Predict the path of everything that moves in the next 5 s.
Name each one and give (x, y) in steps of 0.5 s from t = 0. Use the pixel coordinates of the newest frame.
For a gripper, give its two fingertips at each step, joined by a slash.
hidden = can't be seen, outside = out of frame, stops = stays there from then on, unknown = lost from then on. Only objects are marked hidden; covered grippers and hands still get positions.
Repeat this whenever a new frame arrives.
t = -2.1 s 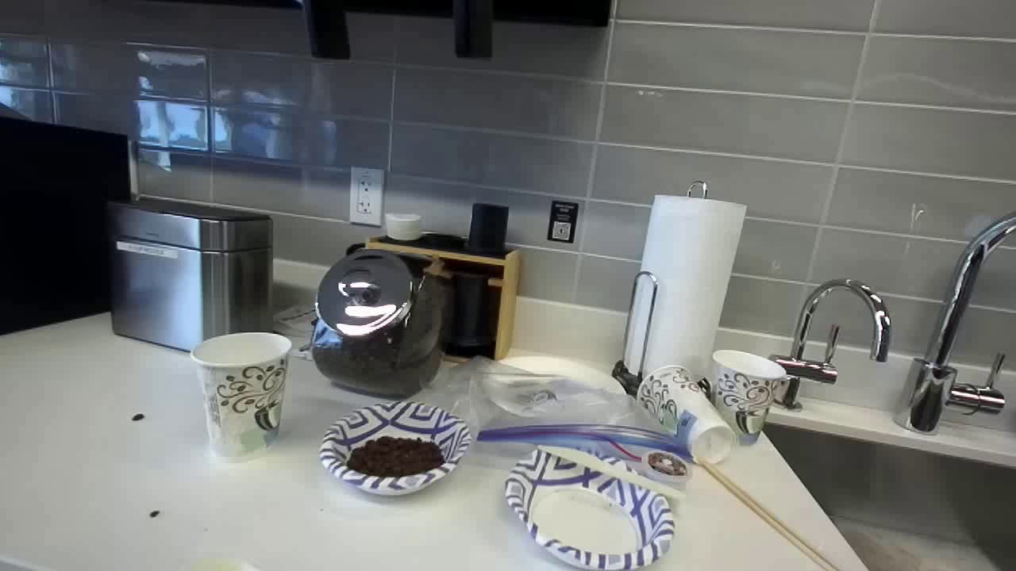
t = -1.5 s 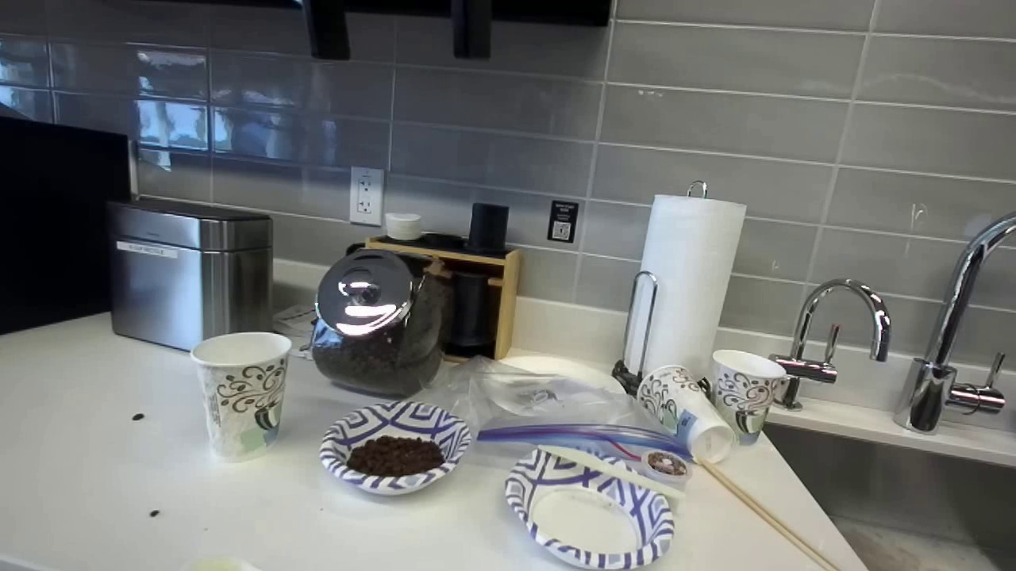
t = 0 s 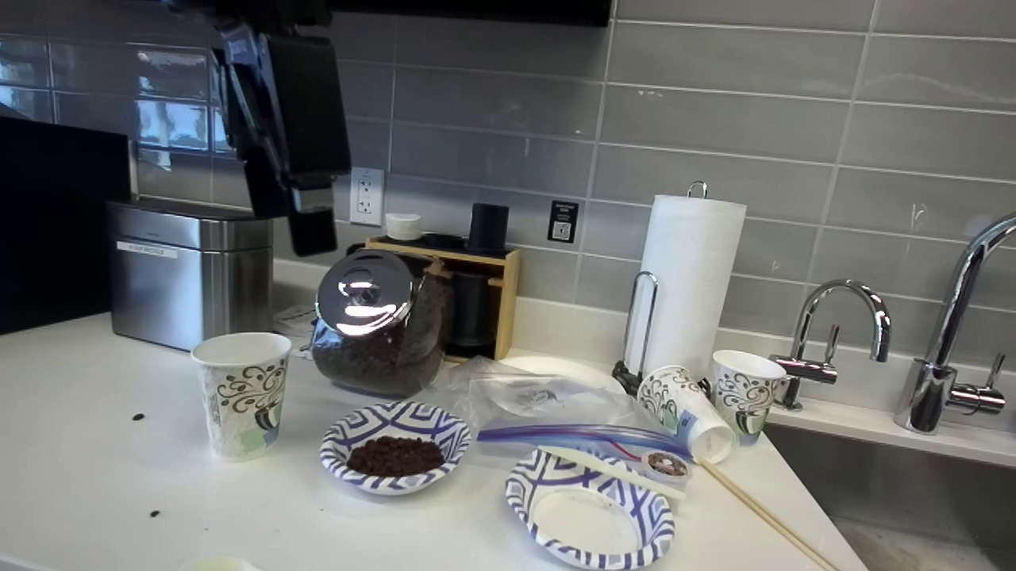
gripper: (319, 254)/(275, 223) (251, 374)/(222, 320) (219, 500)/(219, 417) (206, 555)/(218, 454) (225, 569)/(234, 470) outside/(263, 510) outside/(281, 534) outside/(296, 542) outside/(307, 549) outside outside

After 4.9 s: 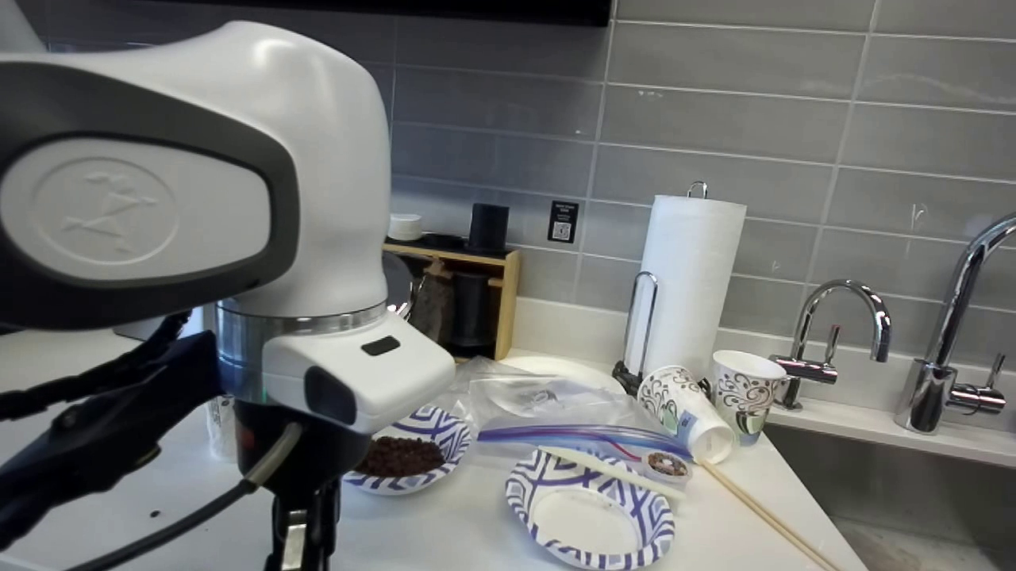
white plastic spoon: (222, 566) hidden (302, 492) (381, 423) (434, 385) (455, 385) (466, 385) (470, 389) (468, 395) (461, 404) (455, 414)
gripper: outside outside (337, 530)/(342, 515) (444, 404)/(446, 395) (461, 392)/(462, 385) (511, 376)/(511, 370) (509, 383)/(509, 375) (506, 389)/(506, 381) (518, 372)/(517, 365) (495, 394)/(493, 388) (487, 409)/(485, 403)

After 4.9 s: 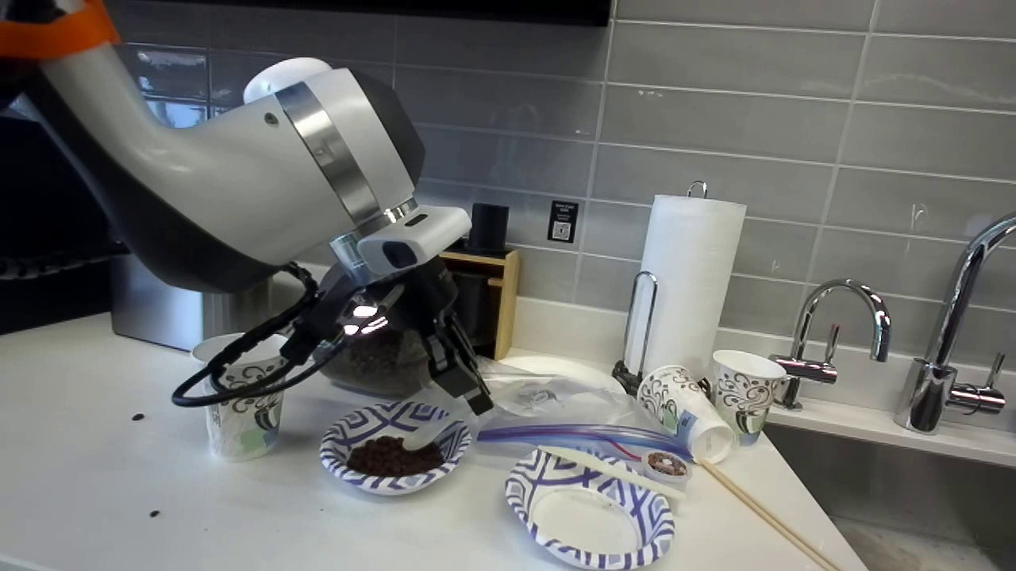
white plastic spoon: (456, 412) (452, 421) (449, 427) (447, 426) (441, 428) (438, 439) (440, 444) (439, 441) (437, 438) stops
gripper: (486, 409)/(485, 403) (486, 408)/(485, 403) (480, 418)/(479, 413) (478, 416)/(478, 411) (471, 420)/(471, 415) (468, 439)/(469, 432) (467, 447)/(470, 440) (466, 446)/(468, 439) (462, 444)/(465, 437) stops

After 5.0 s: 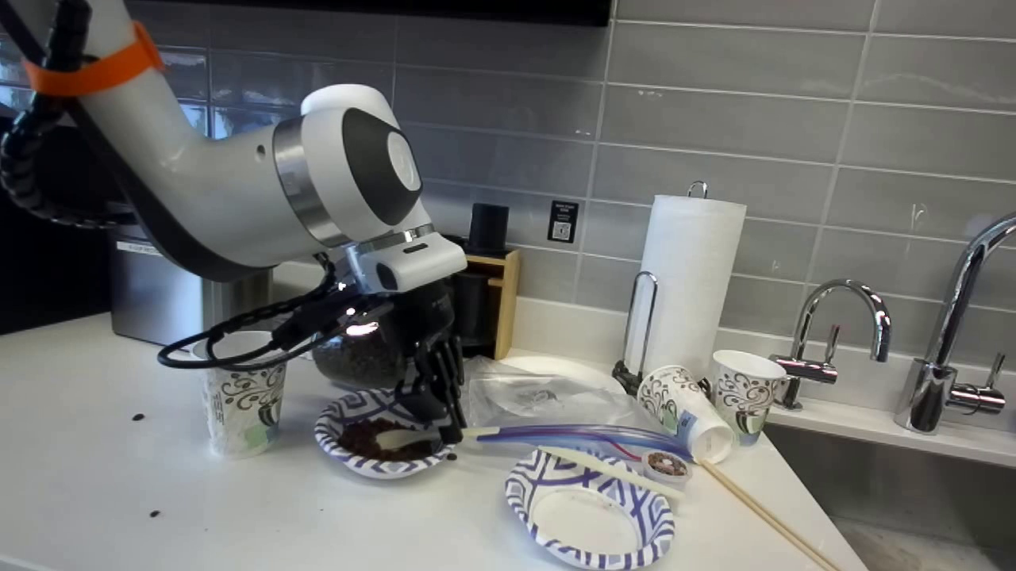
white plastic spoon: (430, 436) (424, 433) (418, 430) (423, 430) (462, 430) (489, 413) (471, 381) (455, 375) (447, 406) (442, 425) (438, 430)
patterned paper cup: (243, 392) (243, 392) (243, 392) (243, 392) (243, 392) (243, 392) (243, 392) (243, 392) (243, 392) (228, 399) (199, 413)
gripper: (456, 440)/(459, 433) (453, 438)/(456, 432) (444, 434)/(447, 428) (441, 436)/(444, 429) (498, 441)/(499, 434) (522, 413)/(523, 406) (509, 367)/(510, 362) (482, 363)/(482, 358) (475, 392)/(475, 387) (473, 412)/(472, 407) (468, 418)/(468, 413)

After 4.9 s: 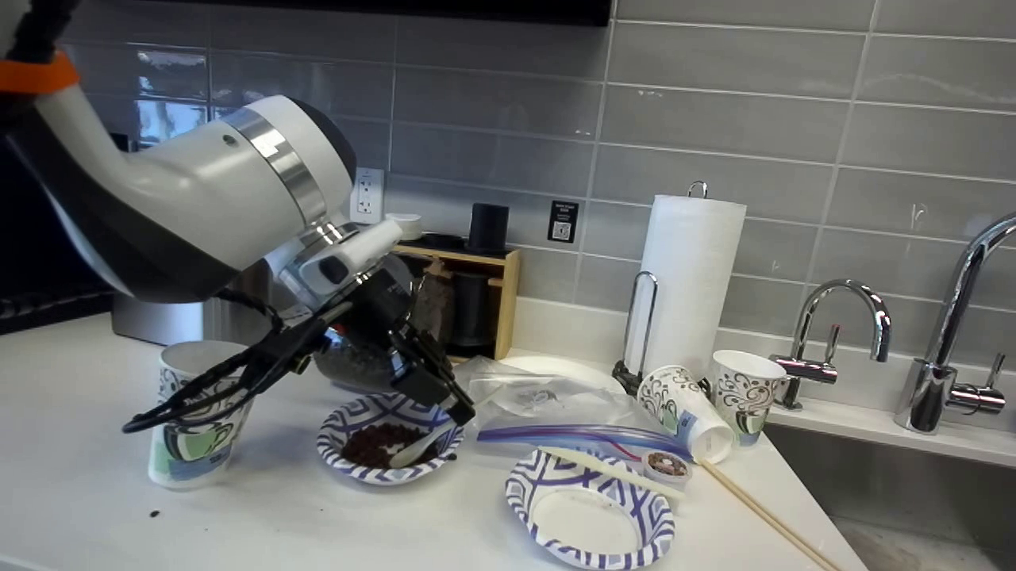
white plastic spoon: (440, 430) (423, 432) (413, 435) (411, 438) (413, 442) (423, 431) (431, 407) (436, 369) (408, 337) (403, 330) (376, 308)
patterned paper cup: (202, 412) (181, 420) stops
gripper: (470, 417)/(470, 412) (454, 427)/(455, 421) (437, 434)/(439, 428) (432, 441)/(434, 435) (434, 447)/(438, 441) (446, 439)/(449, 433) (456, 414)/(459, 408) (462, 374)/(463, 368) (432, 337)/(431, 332) (430, 335)/(430, 330) (409, 309)/(408, 304)

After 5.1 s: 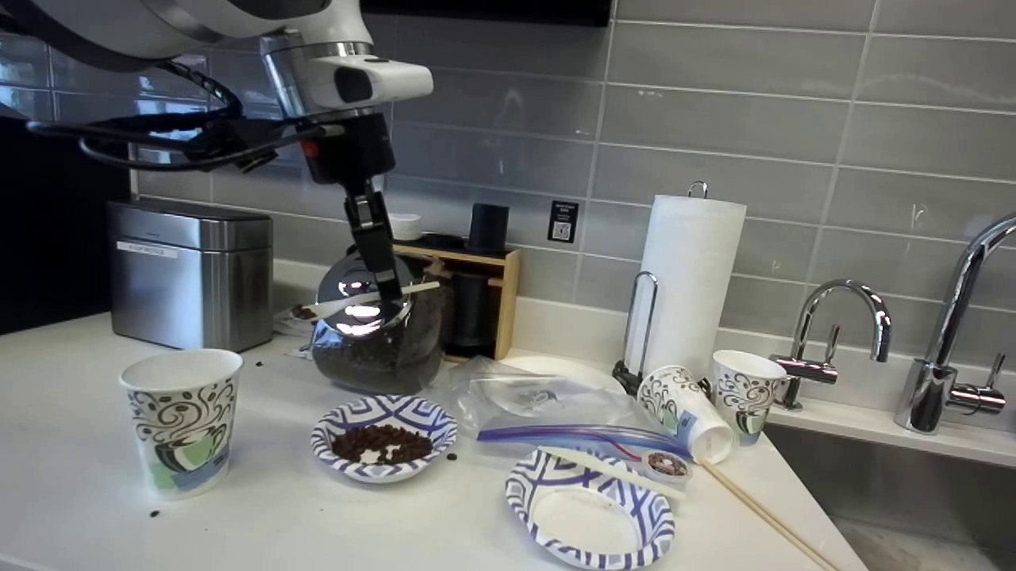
white plastic spoon: (365, 300) (319, 289) (292, 274) (286, 269) (280, 264) (274, 259) (268, 254) (263, 256) (259, 246) (259, 220) (259, 201)
gripper: (395, 300)/(395, 296) (355, 286)/(354, 282) (332, 268)/(331, 265) (334, 256)/(332, 253) (317, 251)/(316, 248) (305, 243)/(304, 241) (296, 236)/(295, 235) (294, 237)/(293, 236) (289, 224)/(287, 225) (284, 193)/(282, 195) (283, 167)/(281, 170)

